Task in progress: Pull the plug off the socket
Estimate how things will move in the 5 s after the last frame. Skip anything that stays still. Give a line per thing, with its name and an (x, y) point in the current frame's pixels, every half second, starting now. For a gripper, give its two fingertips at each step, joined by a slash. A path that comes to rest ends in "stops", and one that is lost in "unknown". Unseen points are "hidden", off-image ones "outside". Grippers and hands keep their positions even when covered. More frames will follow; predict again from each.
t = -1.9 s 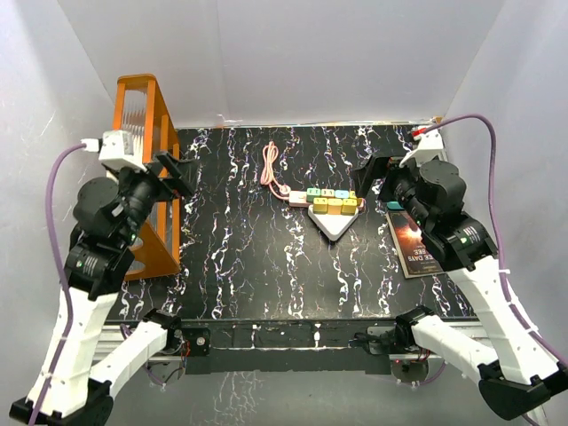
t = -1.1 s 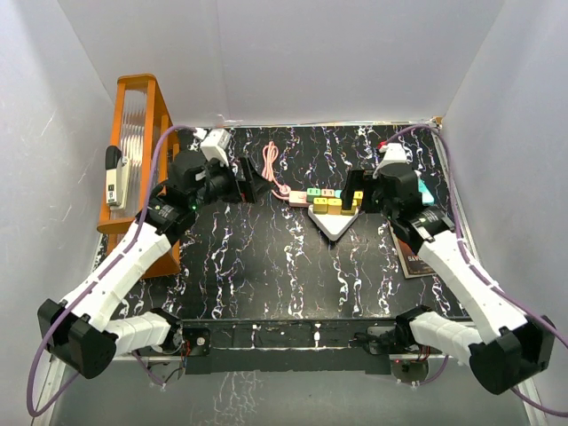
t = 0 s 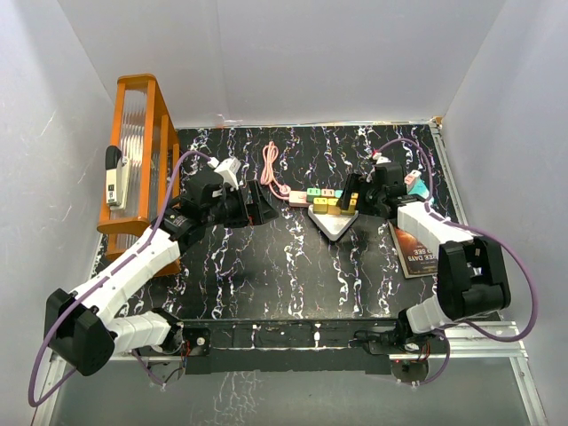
white triangular socket: (334, 221) (305, 225) (298, 225) (297, 225) (297, 225) (297, 225) (291, 229) (275, 240) (268, 247) stops
yellow plug: (349, 207) (321, 213) (313, 215) (312, 216) (312, 216) (312, 216) (306, 222) (290, 236) (283, 244) stops
orange-yellow plug: (335, 207) (307, 209) (300, 209) (300, 209) (300, 209) (300, 209) (295, 213) (281, 225) (274, 233) stops
yellow plug: (320, 206) (294, 204) (288, 202) (288, 202) (288, 202) (288, 202) (284, 206) (273, 215) (264, 222) stops
pink power strip with cord: (323, 197) (323, 197) (323, 197) (323, 197) (323, 197) (322, 188) (322, 183) stops
robot's left gripper: (255, 217)/(278, 214) (250, 220)/(275, 217) (249, 226)/(273, 220) (268, 225)/(291, 217) (274, 224)/(292, 219) (271, 231)/(289, 226) (270, 228)/(288, 223) (255, 248)/(275, 243) (248, 250)/(266, 246) (251, 253)/(262, 249) (251, 252)/(261, 249)
robot's right gripper: (338, 203)/(360, 206) (307, 218)/(327, 219) (294, 219)/(317, 215) (322, 200)/(341, 204) (329, 208)/(338, 212) (313, 195)/(321, 197) (310, 204)/(317, 206) (286, 229)/(291, 229) (288, 238)/(294, 238) (286, 244)/(293, 244) (291, 234)/(306, 230)

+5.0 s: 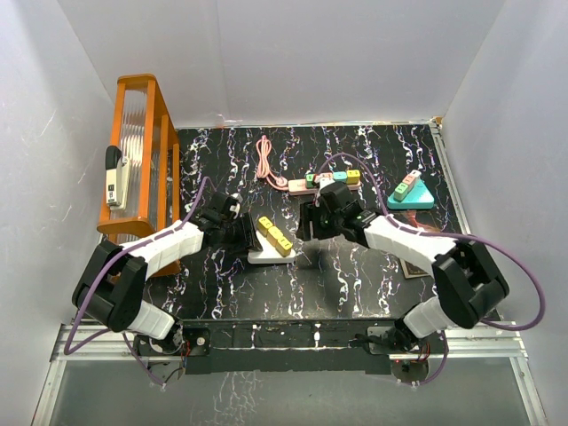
yellow plug: (284, 247) (284, 247) (283, 247) (282, 247) hidden (318, 197) (349, 218) (336, 225) (339, 226) (343, 228) hidden
robot's left gripper: (251, 252)/(261, 249) (251, 251)/(262, 249) (248, 254)/(266, 249) (251, 255)/(271, 250) (251, 255)/(270, 250) (251, 255)/(269, 250) (247, 258)/(266, 254) (243, 258)/(264, 253) (244, 256)/(264, 251) (243, 255)/(263, 250) (238, 250)/(255, 245)
robot's right gripper: (297, 235)/(311, 232) (275, 243)/(287, 236) (278, 247)/(285, 243) (278, 248)/(283, 245) (271, 237)/(277, 234) (296, 199)/(302, 197) (346, 212)/(352, 213) (335, 219)/(339, 221) (338, 223)/(346, 226) (328, 216)/(342, 218) (264, 230)/(277, 222)

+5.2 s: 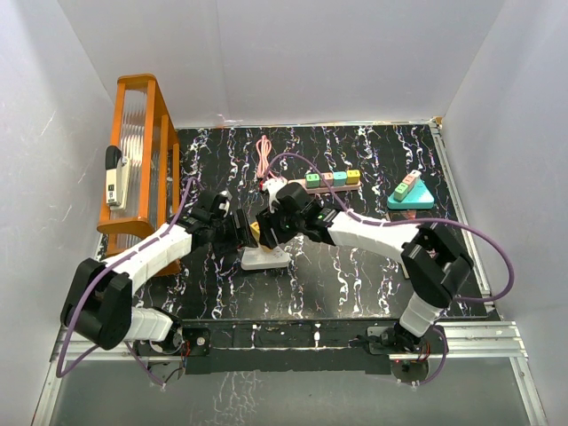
orange-yellow plug: (267, 240) (267, 240) (265, 241) (264, 223) (262, 206) (291, 207) (338, 221) (355, 240) (344, 245) (348, 242) (350, 241)
robot's right gripper: (261, 240)/(272, 232) (261, 241)/(268, 236) (260, 241)/(265, 238) (261, 241)/(266, 238) (259, 224)/(265, 221) (297, 201)/(304, 199) (338, 220)/(344, 220) (356, 236)/(361, 238) (344, 242)/(347, 244) (347, 236)/(352, 239) (350, 225)/(363, 230)

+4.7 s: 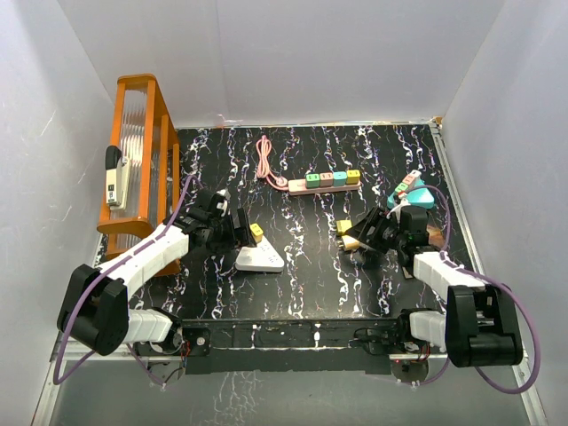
yellow plug: (256, 233) (256, 233) (256, 233) hidden hidden hidden hidden hidden (277, 200) (345, 212) (360, 232)
robot's left gripper: (233, 251)/(256, 245) (232, 255)/(255, 249) (231, 259)/(249, 254) (234, 256)/(249, 251) (237, 253)/(252, 248) (240, 253)/(254, 248) (243, 254)/(257, 249) (246, 253)/(258, 248) (239, 256)/(255, 251) (239, 246)/(257, 241) (238, 245)/(258, 239)
robot's right gripper: (348, 231)/(360, 237) (326, 232)/(340, 233) (266, 234)/(281, 227) (251, 233)/(262, 227) (252, 236)/(257, 234) (252, 236)/(257, 234) (254, 234)/(259, 232) (259, 213)/(265, 210) (276, 205)/(282, 203) (350, 217)/(356, 217) (358, 239)/(363, 241)

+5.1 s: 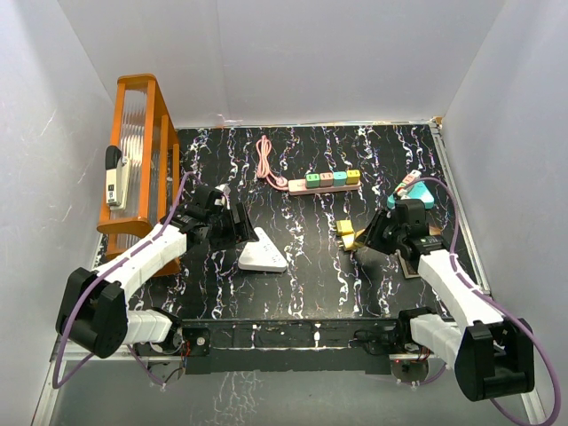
white triangular socket: (262, 254) (262, 254) (262, 254) (262, 254) (258, 252) (255, 250) (230, 223) (218, 198) stops
yellow plug: (359, 238) (350, 258) (352, 261) (354, 259) (354, 259) (354, 259) hidden (354, 259) stops
robot's left gripper: (238, 245)/(258, 239) (241, 247)/(261, 241) (241, 247)/(261, 241) (239, 246)/(261, 240) (240, 240)/(262, 234) (241, 228)/(263, 224) (233, 191)/(254, 198) (226, 193)/(247, 201) (228, 197)/(251, 204) (220, 202)/(243, 210) (220, 204)/(243, 210)
robot's right gripper: (358, 239)/(363, 241) (347, 258)/(351, 261) (348, 258)/(358, 264) (348, 239)/(365, 248) (294, 259)/(316, 256) (269, 271)/(282, 266) (222, 232)/(232, 231) (218, 216)/(238, 213) (252, 165)/(276, 166) (251, 161)/(270, 160) (259, 165)/(262, 164)

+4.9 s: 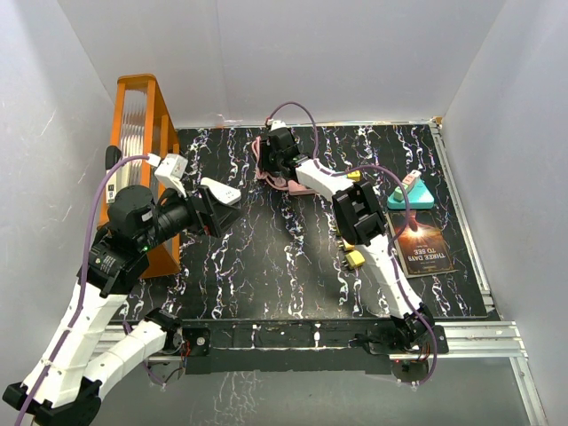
pink power strip with cord: (322, 183) (327, 194) (327, 203) (315, 214) (308, 220) (308, 220) (307, 219) (298, 215) (288, 211) (271, 222) (270, 223)
robot's left gripper: (220, 204)/(243, 210) (231, 202)/(253, 207) (235, 208)/(256, 212) (237, 208)/(257, 212) (235, 203)/(255, 209) (237, 202)/(257, 208) (236, 205)/(256, 211) (235, 211)/(255, 216) (232, 220)/(253, 219) (234, 225)/(255, 218) (250, 238)/(268, 231)
robot's right gripper: (259, 164)/(263, 163) (262, 194)/(265, 193) (256, 227)/(258, 226) (239, 267)/(249, 256) (259, 235)/(281, 219) (321, 191)/(348, 205) (315, 187)/(338, 203) (307, 209)/(322, 216) (280, 205)/(293, 205) (256, 220)/(274, 213) (288, 192)/(314, 188)

